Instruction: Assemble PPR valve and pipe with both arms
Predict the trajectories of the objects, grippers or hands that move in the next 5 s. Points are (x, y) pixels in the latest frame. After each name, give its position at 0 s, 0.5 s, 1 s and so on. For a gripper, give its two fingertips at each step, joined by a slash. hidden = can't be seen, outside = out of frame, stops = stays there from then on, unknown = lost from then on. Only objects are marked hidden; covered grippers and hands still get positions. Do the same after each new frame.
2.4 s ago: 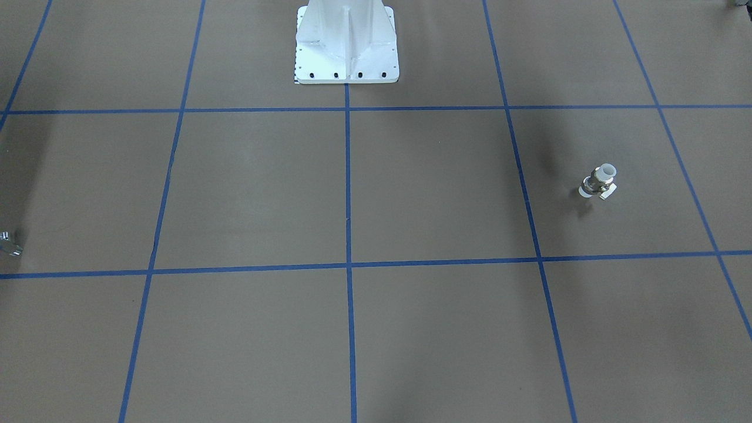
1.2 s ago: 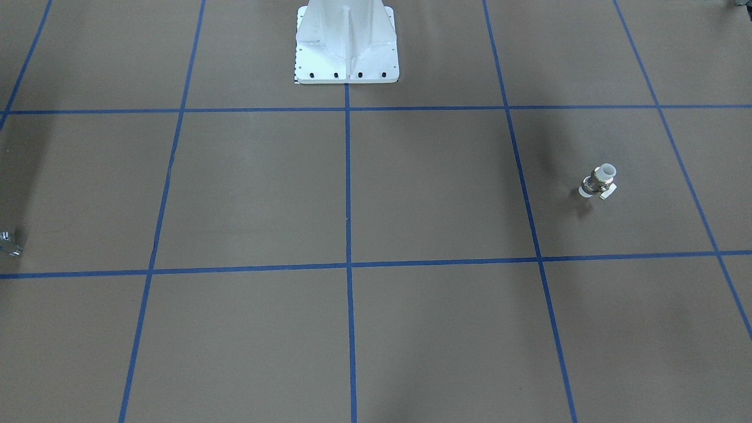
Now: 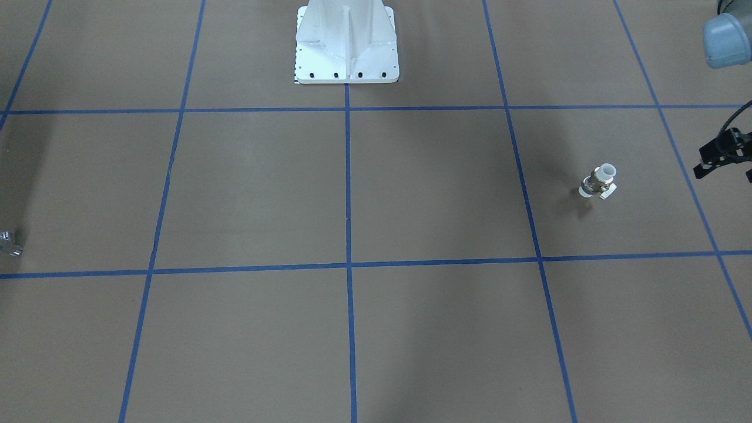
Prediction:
robot's left gripper: (747, 179)/(698, 175) (698, 170)/(654, 172) (662, 168)/(623, 174) (651, 171)/(612, 179) (633, 169)/(595, 177) (629, 171)/(592, 179) (622, 171)/(584, 179) (617, 175)/(583, 181) (608, 178)/(587, 182) (602, 177)/(584, 181) (566, 180)/(546, 185)

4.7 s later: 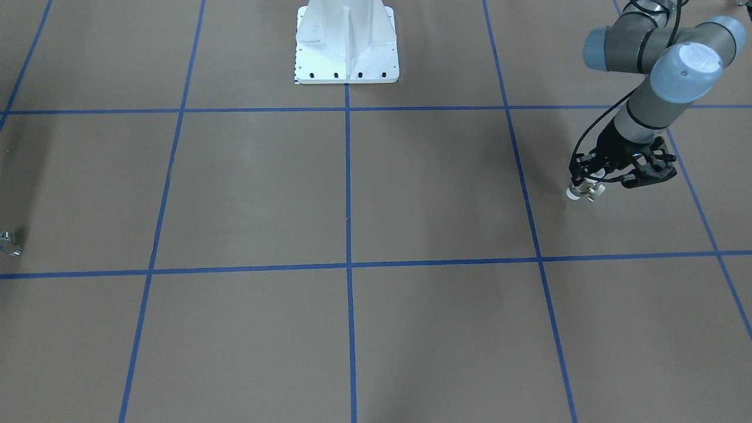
robot's left gripper: (593, 180)/(574, 184) (531, 174)/(510, 179) (413, 172)/(392, 178) (365, 200)/(344, 206) (363, 208)/(342, 214) (362, 209)/(341, 215) (360, 207)/(339, 213) (358, 206)/(338, 211) (357, 203)/(337, 209) (362, 202)/(333, 209) (366, 198)/(325, 209)

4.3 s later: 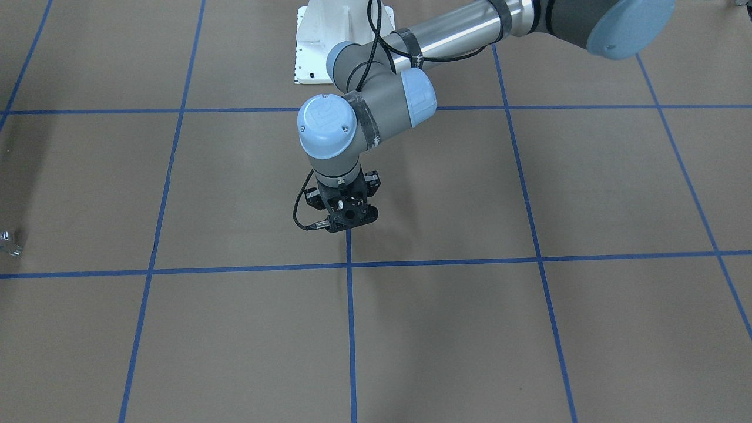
robot's left gripper: (358, 203)/(337, 209) (367, 199)/(327, 210) (367, 197)/(324, 206) (440, 196)/(390, 201) (578, 190)/(523, 188) (610, 190)/(555, 186) stops
robot's right gripper: outside outside outside outside outside outside (17, 236)/outside (26, 234)/outside (25, 233)/outside (26, 235)/outside (23, 240)/outside

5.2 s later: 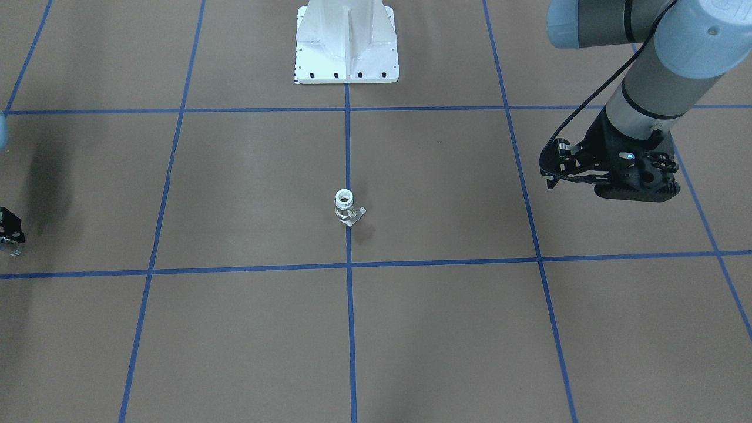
small metal pipe fitting: (9, 243) (9, 243) (9, 243) (9, 243) (9, 244) (29, 245) (59, 245) (88, 245) hidden hidden hidden
robot's left gripper: (606, 189)/(551, 185) (606, 189)/(551, 185) (606, 189)/(551, 185) (606, 189)/(551, 185) (605, 189)/(551, 185) (605, 188)/(550, 184) (609, 185)/(554, 181) (625, 184)/(569, 178) (668, 194)/(614, 184) (675, 194)/(622, 185) (677, 202)/(625, 193)
robot's right gripper: (24, 241)/outside (26, 242)/outside (24, 244)/outside (22, 243)/outside (18, 244)/(3, 249) outside outside (64, 258)/(46, 258) (185, 223)/(168, 222) (265, 202)/(249, 200) (339, 201)/(323, 198)

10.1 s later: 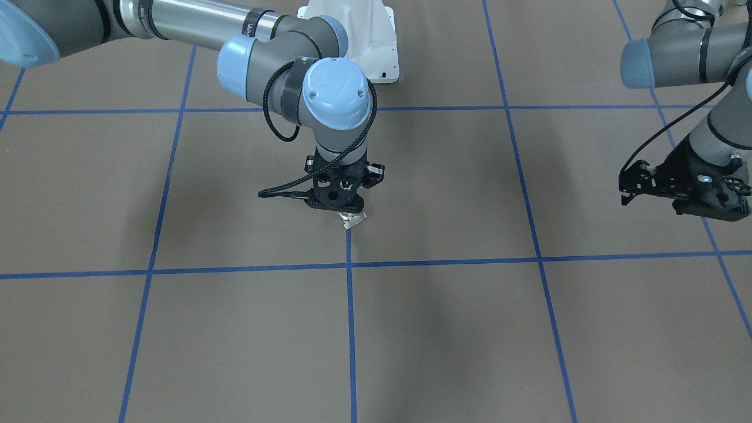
robot's left gripper: (677, 211)/(626, 202) (677, 211)/(626, 202) (677, 211)/(626, 202) (677, 211)/(626, 202) (677, 211)/(626, 202) (687, 209)/(635, 199) outside/(709, 183) outside outside outside outside
robot's right gripper: (353, 191)/(339, 189) (353, 189)/(339, 187) (353, 188)/(339, 187) (356, 189)/(334, 186) (367, 186)/(323, 181) (318, 166)/(268, 161) (118, 195)/(58, 196) outside outside outside outside

